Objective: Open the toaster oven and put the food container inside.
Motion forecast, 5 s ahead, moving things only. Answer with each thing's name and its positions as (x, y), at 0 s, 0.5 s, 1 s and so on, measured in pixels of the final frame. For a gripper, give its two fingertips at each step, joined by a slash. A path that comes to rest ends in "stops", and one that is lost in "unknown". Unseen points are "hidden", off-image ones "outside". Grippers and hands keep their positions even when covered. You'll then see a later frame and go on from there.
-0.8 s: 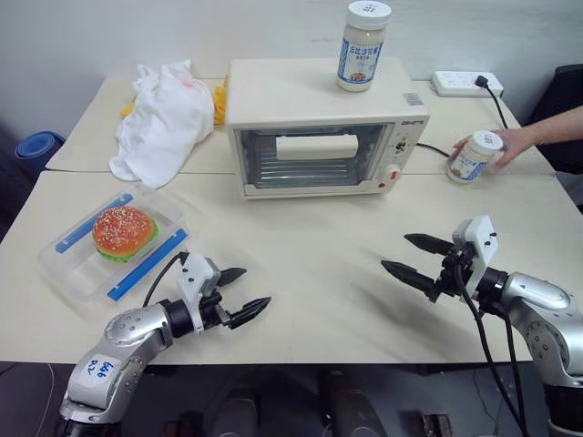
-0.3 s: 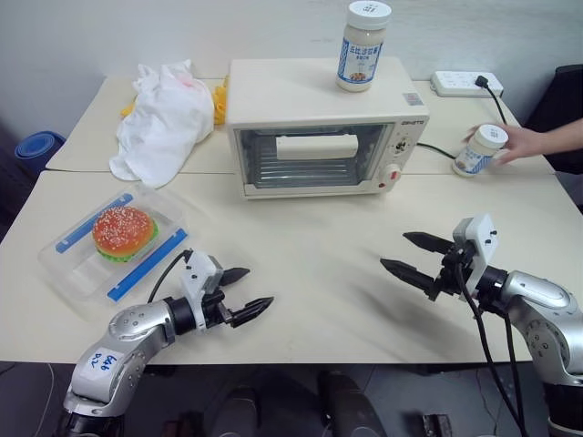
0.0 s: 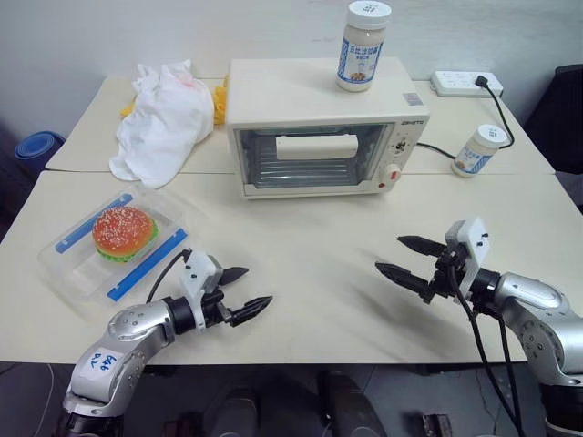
glass toaster oven door with white handle: (312, 157) (312, 157) (312, 157) (305, 164) (307, 184) (313, 204) (312, 222) (313, 224) stops
clear plastic food container with blue clips: (114, 244) (114, 244) (109, 247) (106, 249) (103, 249) (108, 246) (114, 244) (114, 244) (114, 244) (114, 244) (106, 238)
toy hamburger with sesame bun: (124, 233) (124, 233) (120, 236) (117, 238) (114, 239) hidden (124, 233) (124, 233) (124, 233) (124, 233) (112, 227)
left gripper: (249, 269)/(273, 297) (253, 246)/(277, 279) (235, 175)/(259, 218) (229, 133)/(256, 175) (256, 148)/(258, 158) (271, 198)/(274, 201) (283, 232)/(287, 235) (200, 244)/(217, 241) (117, 255)/(148, 248) (20, 283)/(63, 263) (55, 278)/(77, 269)
right gripper: (397, 239)/(374, 264) (385, 201)/(363, 229) (359, 146)/(334, 170) (343, 160)/(321, 189) (340, 188)/(317, 217) (366, 212)/(344, 241) (387, 234)/(371, 272) (374, 220)/(362, 259) (361, 205)/(354, 246) (350, 193)/(346, 235) (351, 198)/(347, 239)

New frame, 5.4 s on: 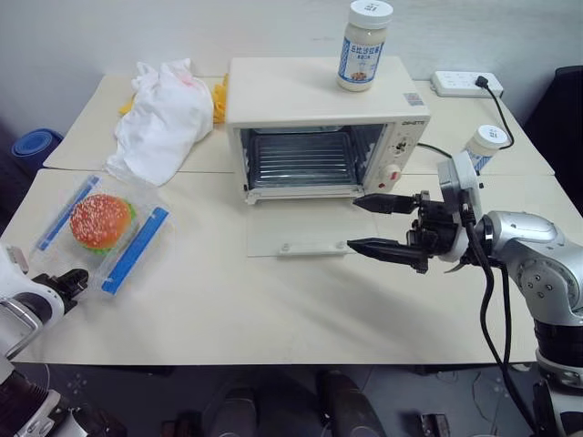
glass toaster oven door with white handle: (315, 227) (315, 227) (315, 227) (315, 227) (315, 227) (315, 227) (315, 227) (315, 227) (314, 222) (312, 216) (311, 209)
clear plastic food container with blue clips: (100, 233) (139, 226) (235, 198) (307, 191) (310, 199) (313, 206) (311, 200) (311, 161) (310, 151) stops
toy hamburger with sesame bun: (102, 223) (146, 216) (241, 192) (310, 187) (315, 193) (319, 200) (316, 196) (316, 151) (315, 140) stops
left gripper: (84, 273)/(88, 274) (111, 255)/(115, 258) (193, 218)/(197, 221) (254, 201)/(257, 204) (251, 204)/(255, 208) (248, 207)/(253, 212) (282, 241)/(286, 244) (285, 183)/(289, 186) (265, 176)/(269, 191) (240, 183)/(246, 214) (216, 191)/(223, 238)
right gripper: (353, 201)/(347, 243) (368, 207)/(361, 246) (387, 218)/(376, 255) (401, 223)/(387, 255) (393, 229)/(383, 252) (385, 236)/(380, 249) (345, 240)/(343, 243) (338, 184)/(336, 187) (346, 185)/(344, 188) (357, 202)/(355, 205) (368, 219)/(366, 222)

